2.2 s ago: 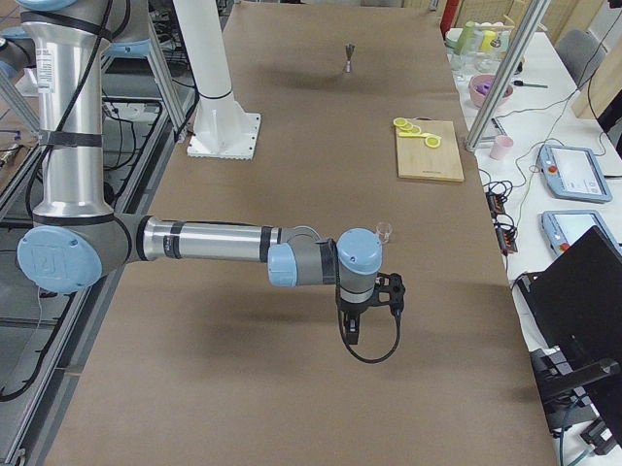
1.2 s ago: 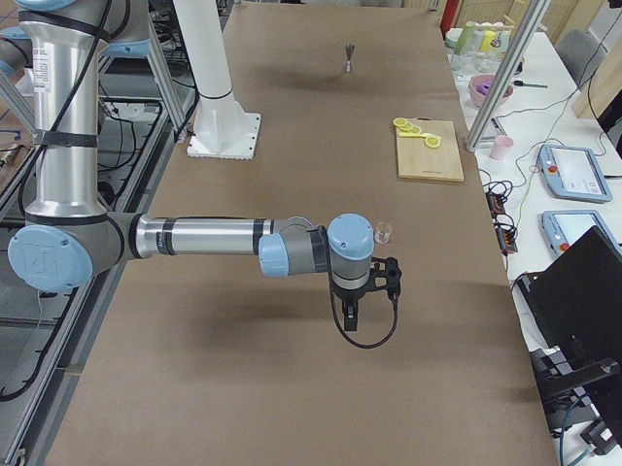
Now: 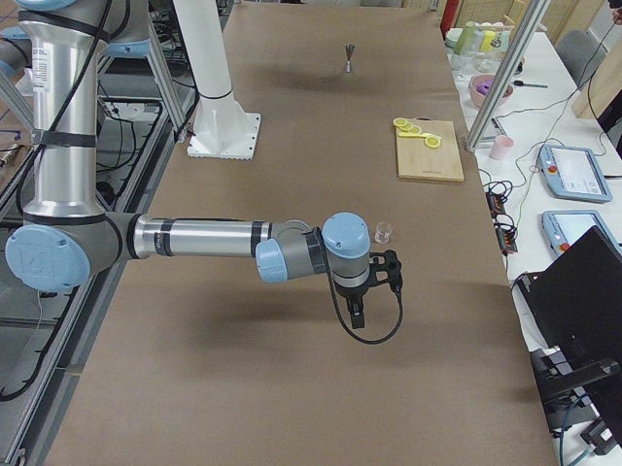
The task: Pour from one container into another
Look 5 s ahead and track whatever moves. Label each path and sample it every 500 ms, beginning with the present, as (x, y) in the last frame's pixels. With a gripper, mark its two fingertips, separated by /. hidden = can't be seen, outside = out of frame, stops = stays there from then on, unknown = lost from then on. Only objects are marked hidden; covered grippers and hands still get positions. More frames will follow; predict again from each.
robot's left gripper: outside outside outside outside outside outside outside (352, 1)/(351, 11) (345, 15)/(345, 25) (341, 25)/(341, 34) (337, 34)/(337, 42)
robot's right gripper: (353, 288)/(358, 321) (353, 291)/(362, 324) (357, 281)/(374, 310) (363, 271)/(390, 291) (376, 267)/(406, 279) (381, 248)/(411, 255) (380, 235)/(409, 239) (377, 232)/(405, 235) (367, 231)/(395, 235) (364, 228)/(390, 237) (365, 227)/(389, 241)

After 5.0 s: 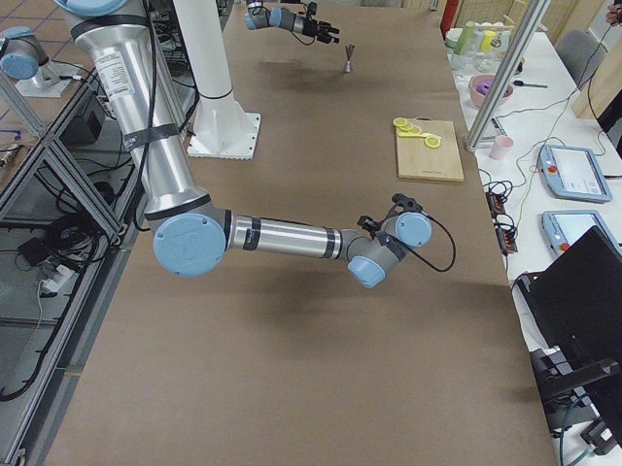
robot's left gripper: (337, 33)/(337, 42) (337, 39)/(337, 48) (337, 47)/(337, 56) (338, 48)/(337, 57) (340, 47)/(340, 57) (347, 51)/(348, 60) (349, 51)/(351, 61) (350, 53)/(351, 62) (350, 54)/(352, 64) (350, 55)/(352, 64) (352, 60)/(353, 62)
robot's right gripper: (365, 227)/(389, 241) (374, 227)/(395, 246) (386, 226)/(404, 248) (394, 219)/(407, 244) (393, 216)/(405, 242) (384, 220)/(401, 243) (377, 233)/(401, 250) (382, 232)/(407, 245) (377, 229)/(404, 237) stops

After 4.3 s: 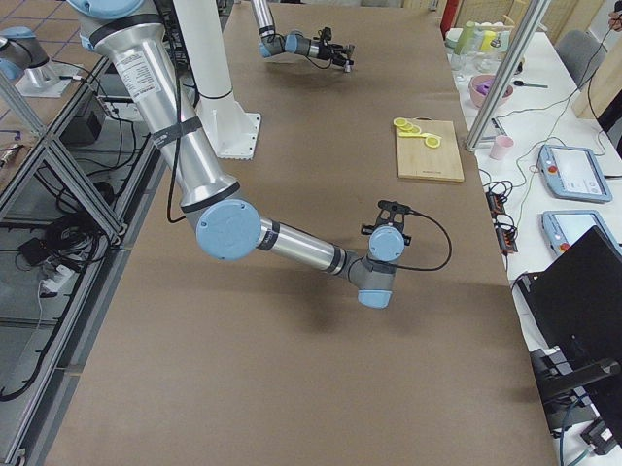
metal jigger: (349, 58) (349, 58) (349, 58) (357, 52) (367, 44) (389, 46) (413, 51) (425, 61) (417, 81) (410, 100) (411, 105)
robot's left gripper: (350, 55)/(352, 64) (351, 57)/(352, 64) (353, 60)/(353, 62) (356, 56)/(356, 59) (368, 46)/(368, 49) (394, 42)/(394, 45) (420, 48)/(420, 51) (434, 62)/(433, 66) (426, 84)/(425, 88) (414, 104)/(413, 108) (417, 108)/(415, 113)
robot's right gripper: (373, 229)/(400, 235) (374, 232)/(401, 238) (376, 231)/(402, 236) (373, 229)/(399, 232) (371, 230)/(397, 233) (373, 230)/(398, 232) (374, 229)/(398, 232) (375, 229)/(395, 232) (378, 228)/(393, 230) (390, 219)/(405, 222) (414, 199)/(429, 203)

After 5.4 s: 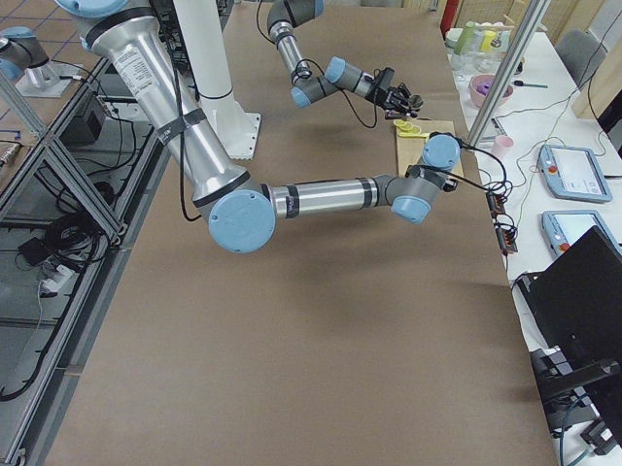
small clear glass: hidden hidden (415, 145) (412, 141) (409, 138) (409, 133) (412, 128) (415, 124) (418, 119) (420, 115) (421, 112)
robot's left gripper: (418, 111)/(416, 116) (418, 114)/(416, 119) (419, 114)/(416, 120) (420, 115)/(417, 120) (419, 116)/(417, 121) (416, 117)/(414, 123) (414, 119)/(412, 125) stops
robot's right gripper: (421, 179)/(437, 184) (416, 153)/(432, 157) (410, 137)/(427, 141) (411, 135)/(427, 140) (405, 132)/(421, 137) (407, 124)/(422, 130) (416, 118)/(432, 123) (413, 117)/(429, 120) (408, 120)/(424, 121) (414, 113)/(430, 115) (414, 110)/(431, 112)

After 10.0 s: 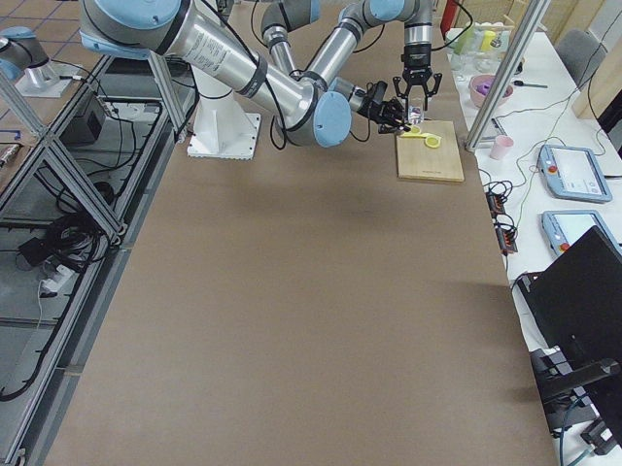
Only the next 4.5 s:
small clear glass: (415, 113) (415, 112) (416, 112) (416, 111) (416, 110) (417, 112) (418, 116) (420, 119) (421, 148) (422, 179)
robot's left gripper: (411, 124)/(409, 130) (411, 125)/(409, 130) (411, 125)/(409, 130) (411, 124)/(409, 130) (411, 125)/(409, 130) (411, 125)/(409, 130) (411, 125)/(409, 130) (410, 124)/(408, 129) (405, 116)/(403, 121) (409, 98)/(407, 102)
robot's right gripper: (407, 113)/(424, 112) (408, 113)/(424, 112) (408, 112)/(425, 111) (408, 111)/(425, 109) (408, 110)/(424, 108) (411, 111)/(427, 109) (413, 111)/(430, 110) (414, 122)/(431, 122) (416, 142)/(434, 144) (416, 175)/(433, 180)

